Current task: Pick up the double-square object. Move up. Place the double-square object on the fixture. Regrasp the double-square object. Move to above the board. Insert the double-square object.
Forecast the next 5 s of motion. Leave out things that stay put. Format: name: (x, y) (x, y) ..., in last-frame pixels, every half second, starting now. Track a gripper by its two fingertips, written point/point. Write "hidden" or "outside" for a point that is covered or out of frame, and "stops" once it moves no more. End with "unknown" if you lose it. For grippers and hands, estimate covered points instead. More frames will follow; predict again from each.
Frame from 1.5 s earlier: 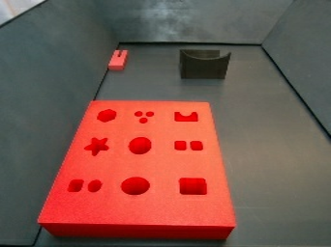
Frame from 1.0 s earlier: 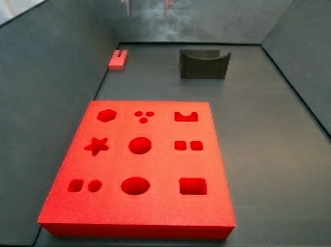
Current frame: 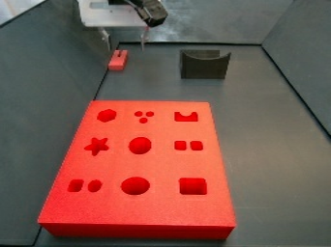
red double-square peg: (118, 60) (118, 60) (118, 60) (117, 59) (116, 58) (114, 56) (115, 56) (120, 56) (126, 56) (126, 55) (126, 49)
gripper: (142, 51)/(113, 51) (137, 58)/(109, 59) (137, 59)/(109, 59) (143, 61)/(115, 61) (142, 61)/(115, 61) (140, 61)/(113, 61) (143, 63)/(115, 64) (147, 66)/(120, 66) (137, 64)/(121, 65) stops

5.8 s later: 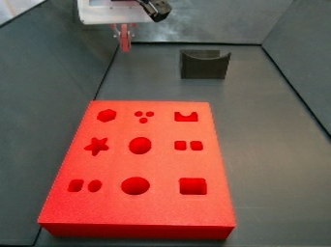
red double-square peg: (125, 38) (123, 20) (121, 3) (128, 2) (140, 1) (157, 1) (174, 1) (187, 3) (197, 7) (206, 10) (206, 37)
gripper: (134, 47)/(121, 47) (133, 31)/(119, 32) (130, 9)/(116, 10) (135, 5)/(119, 5) (151, 10)/(135, 11) (167, 14)/(151, 14) (185, 10)/(168, 11) (199, 7)/(182, 8) (212, 6)/(195, 7) (218, 16)/(202, 16) (215, 44)/(200, 44)

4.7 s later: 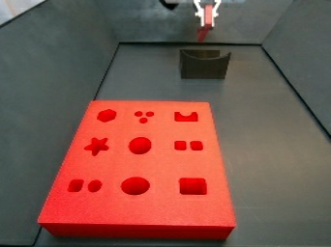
red double-square peg: (206, 24) (205, 46) (205, 49) (205, 51) stops
gripper: (216, 28)/(201, 28) (214, 53)/(200, 53) (214, 55)/(201, 55) (227, 43)/(195, 43) (232, 18)/(198, 18) (238, 2)/outside (237, 3)/outside (235, 2)/outside outside outside outside

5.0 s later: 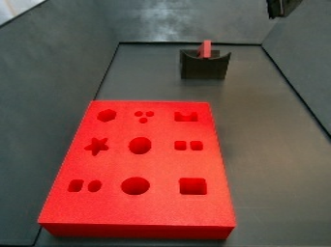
red double-square peg: (204, 52) (204, 52) (204, 52) (204, 52) (204, 52) (205, 49) (209, 37) (213, 25) hidden hidden hidden
gripper: outside outside (223, 22)/(190, 23) (220, 44)/(189, 45) (219, 54)/(189, 55) (211, 55)/(197, 55) (217, 37)/(203, 38) (224, 13)/(208, 14) outside outside outside

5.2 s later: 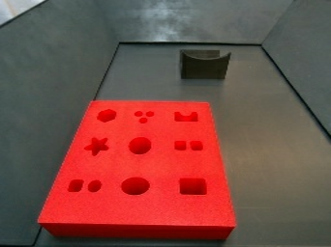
red double-square peg: hidden hidden hidden (159, 3) (158, 17) (156, 38) (159, 57) (170, 76) (192, 94) (200, 106) (196, 116)
gripper: outside outside outside outside outside (176, 31)/(145, 22) (168, 56)/(148, 44) (179, 78)/(167, 64) (196, 98)/(191, 84) (204, 106)/(201, 91) (199, 119)/(196, 105)

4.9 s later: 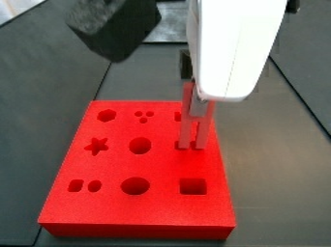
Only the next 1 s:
red double-square peg: (196, 115) (187, 125) (179, 140)
red board with shaped holes: (142, 165) (136, 165) (129, 169)
gripper: (199, 119)/(196, 104) (185, 129)/(183, 115) (177, 143)/(175, 127)

